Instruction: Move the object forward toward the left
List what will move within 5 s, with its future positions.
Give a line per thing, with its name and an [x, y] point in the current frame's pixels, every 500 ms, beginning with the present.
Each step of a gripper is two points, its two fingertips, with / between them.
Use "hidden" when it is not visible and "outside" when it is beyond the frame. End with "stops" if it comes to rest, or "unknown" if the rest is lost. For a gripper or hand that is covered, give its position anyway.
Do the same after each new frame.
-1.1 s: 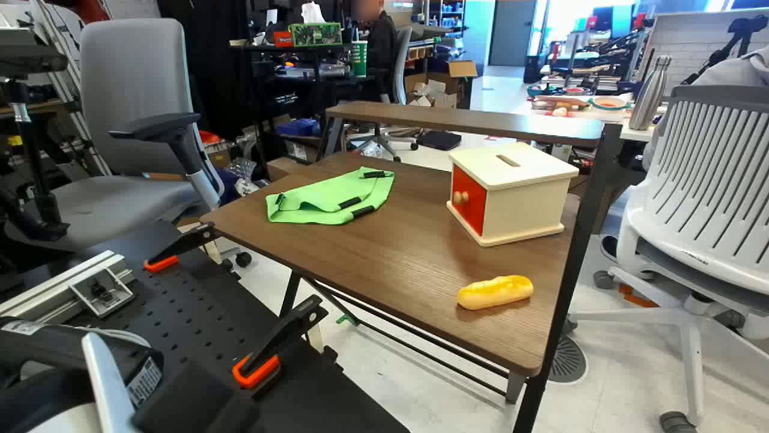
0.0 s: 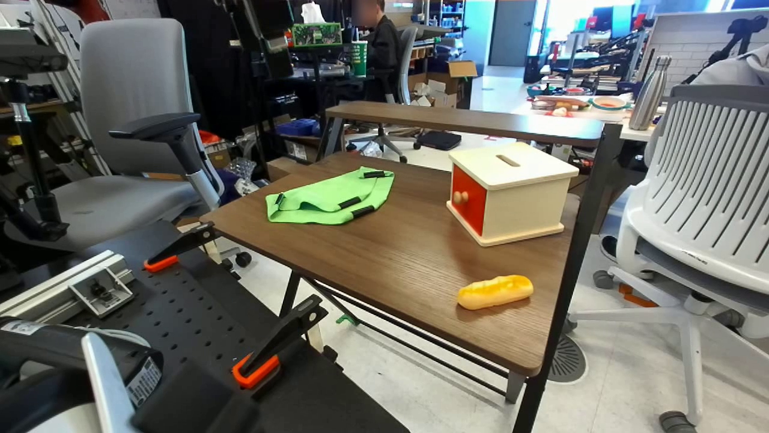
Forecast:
toy hot dog bun: [495, 292] [495, 292] [495, 292] [495, 292] [495, 292] [495, 292] [498, 292] [467, 253] [430, 207] [395, 164] [376, 139]
gripper: [284, 76]/[257, 53] [386, 150]/[357, 114] [469, 241]/[436, 193] [494, 306]/[464, 252] [514, 319]/[485, 266] [522, 326]/[495, 278] [527, 309]/[513, 290] [517, 289]/[504, 273] [467, 245]/[451, 230] [423, 160]/[407, 153] [396, 133]/[383, 129]

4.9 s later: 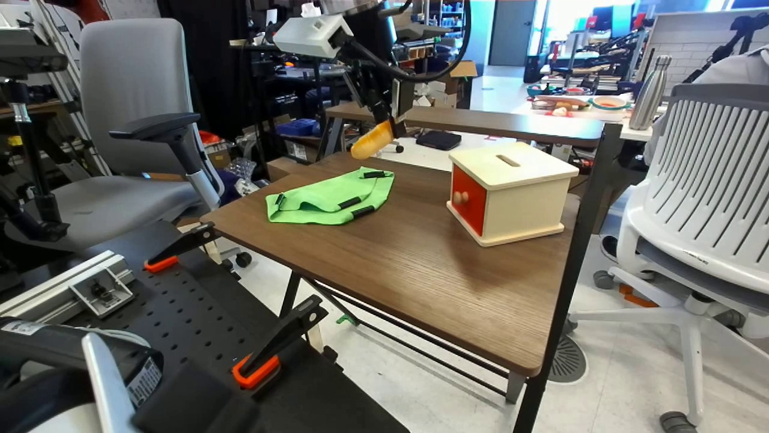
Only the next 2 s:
toy hot dog bun: [375, 138] [379, 141] [398, 165] [401, 176] [405, 188]
gripper: [400, 135]/[387, 131] [399, 139]/[387, 134] [416, 162]/[405, 156] [427, 184]/[416, 178] [422, 191]/[407, 181]

